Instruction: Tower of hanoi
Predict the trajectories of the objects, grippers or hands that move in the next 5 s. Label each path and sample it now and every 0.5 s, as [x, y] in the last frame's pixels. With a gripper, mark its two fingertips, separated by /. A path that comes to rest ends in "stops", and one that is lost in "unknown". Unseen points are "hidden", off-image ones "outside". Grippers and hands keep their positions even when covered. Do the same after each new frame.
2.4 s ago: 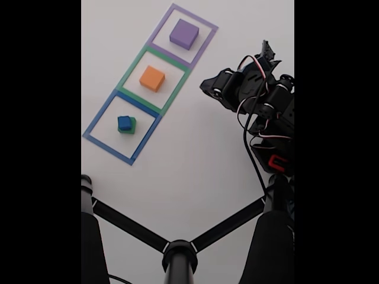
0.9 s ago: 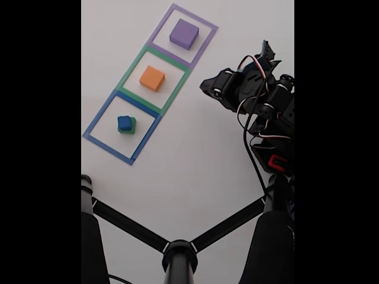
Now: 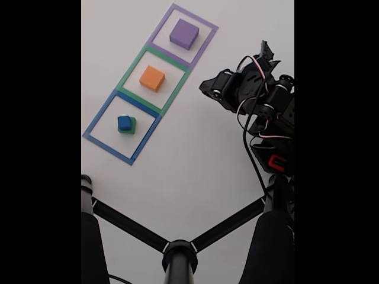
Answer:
black robot gripper: [202, 89]/[200, 88] [195, 78]/[192, 77] [172, 39]/[169, 39] [162, 24]/[158, 28] [172, 31]/[168, 36] [180, 50]/[177, 56] [188, 69]/[187, 76] [174, 86]/[169, 108] [156, 98]/[151, 135] [147, 103]/[143, 144] [137, 102]/[133, 142]

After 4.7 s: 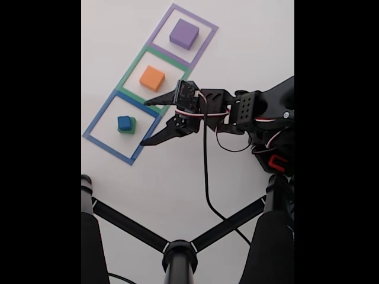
small blue cube: [124, 123] [124, 123] [124, 123] [124, 123] [124, 123] [124, 121] [121, 116] [137, 91] [185, 56] [209, 31] [200, 24]
black robot gripper: [144, 104]/[141, 144] [133, 102]/[127, 141] [124, 110]/[121, 149] [122, 113]/[119, 148] [122, 114]/[119, 137] [123, 115]/[120, 128] [120, 109]/[117, 124] [137, 84]/[133, 100] [187, 52]/[179, 66] [213, 29]/[203, 42] [205, 21]/[194, 32]

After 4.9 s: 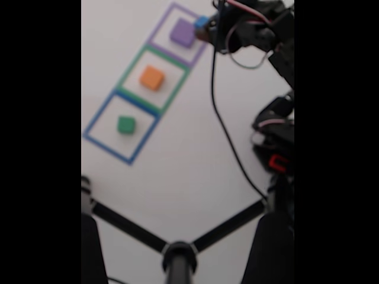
small blue cube: [202, 24] [194, 21] [189, 21] [188, 25] stops
black robot gripper: [207, 22]/[196, 33] [199, 18]/[187, 27] [193, 18]/[181, 26] [193, 21]/[180, 29] [192, 22]/[176, 31] [193, 16]/[175, 27] [197, 0]/[184, 7] [191, 39]/[183, 48] [186, 77]/[182, 90] [173, 98]/[169, 122] [156, 105]/[152, 144]

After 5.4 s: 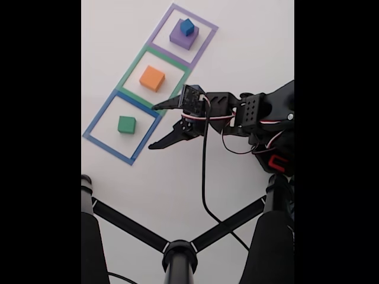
green cube: [127, 125] [127, 125] [127, 125] [127, 125] [127, 125] [126, 125] [123, 122] [157, 87] [186, 59] [182, 60] [165, 62]
black robot gripper: [152, 108]/[149, 147] [143, 107]/[139, 146] [135, 109]/[131, 147] [128, 113]/[125, 150] [129, 114]/[124, 140] [128, 116]/[125, 135] [125, 112]/[122, 132] [161, 81]/[155, 98] [191, 55]/[183, 71] [188, 55]/[178, 71] [172, 55]/[159, 72]

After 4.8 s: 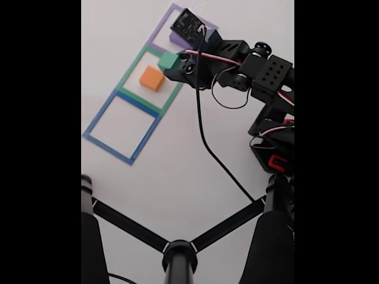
green cube: [169, 63] [158, 62] [153, 66] [154, 71] [152, 74] stops
black robot gripper: [176, 56]/[164, 72] [165, 55]/[152, 71] [160, 60]/[148, 76] [160, 65]/[149, 81] [158, 67]/[147, 83] [154, 58]/[139, 83] [160, 43]/[147, 61] [198, 23]/[189, 33] [227, 13]/[218, 22] [217, 19]/[200, 31] [207, 24]/[182, 41]

